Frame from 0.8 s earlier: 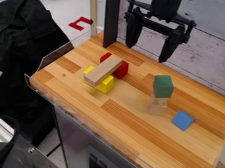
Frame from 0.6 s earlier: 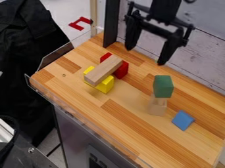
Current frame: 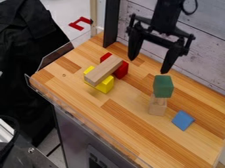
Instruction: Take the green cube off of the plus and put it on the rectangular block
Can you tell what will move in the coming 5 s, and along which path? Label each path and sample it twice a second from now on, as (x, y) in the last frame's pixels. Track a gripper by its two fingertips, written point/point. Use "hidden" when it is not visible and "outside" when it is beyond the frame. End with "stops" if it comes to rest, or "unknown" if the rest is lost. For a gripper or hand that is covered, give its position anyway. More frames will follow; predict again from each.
green cube: (163, 86) (163, 86) (163, 86) (163, 86) (163, 86) (164, 87) (152, 76) (121, 55) (103, 61) (103, 59) (104, 58)
black robot gripper: (131, 60)/(163, 73) (137, 62)/(170, 72) (143, 68)/(175, 75) (149, 73)/(181, 78) (152, 80)/(180, 83) (155, 86)/(178, 89) (142, 75)/(162, 79) (111, 51)/(131, 59) (94, 55)/(112, 64) (95, 54)/(111, 62) (96, 54)/(111, 61)

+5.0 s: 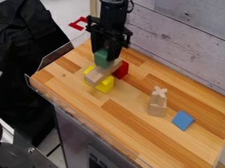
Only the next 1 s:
black robot gripper: (96, 54)/(111, 61) (91, 47)/(110, 56) (87, 40)/(108, 51)

